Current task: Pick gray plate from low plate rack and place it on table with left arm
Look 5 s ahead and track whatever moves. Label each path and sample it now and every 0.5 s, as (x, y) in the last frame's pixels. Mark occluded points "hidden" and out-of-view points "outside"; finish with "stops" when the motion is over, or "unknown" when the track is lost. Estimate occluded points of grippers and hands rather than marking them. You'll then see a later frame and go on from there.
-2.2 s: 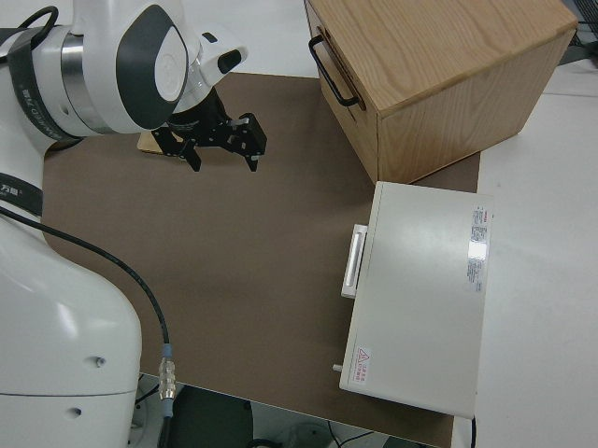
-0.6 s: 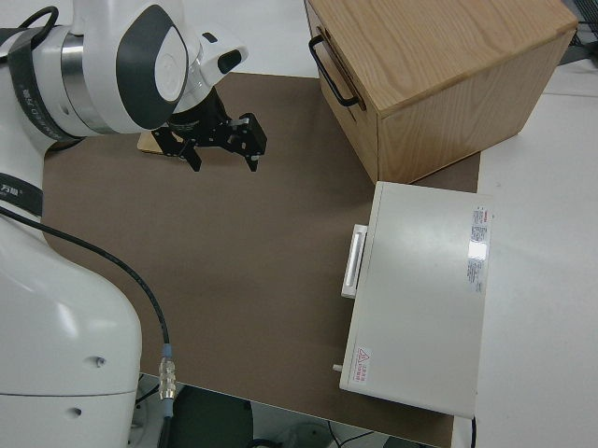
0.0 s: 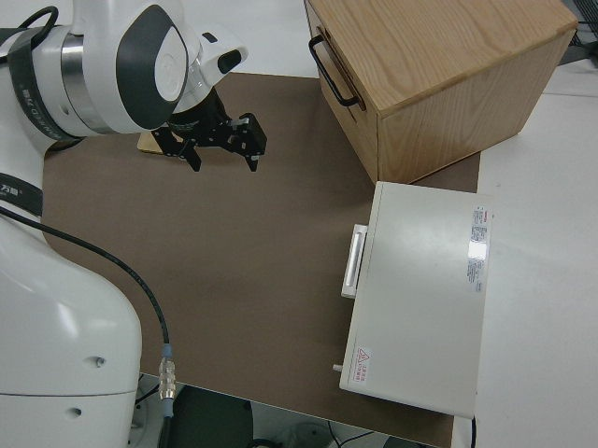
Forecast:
gray plate: hidden hidden hidden hidden hidden hidden hidden (28, 238) (40, 242) stops

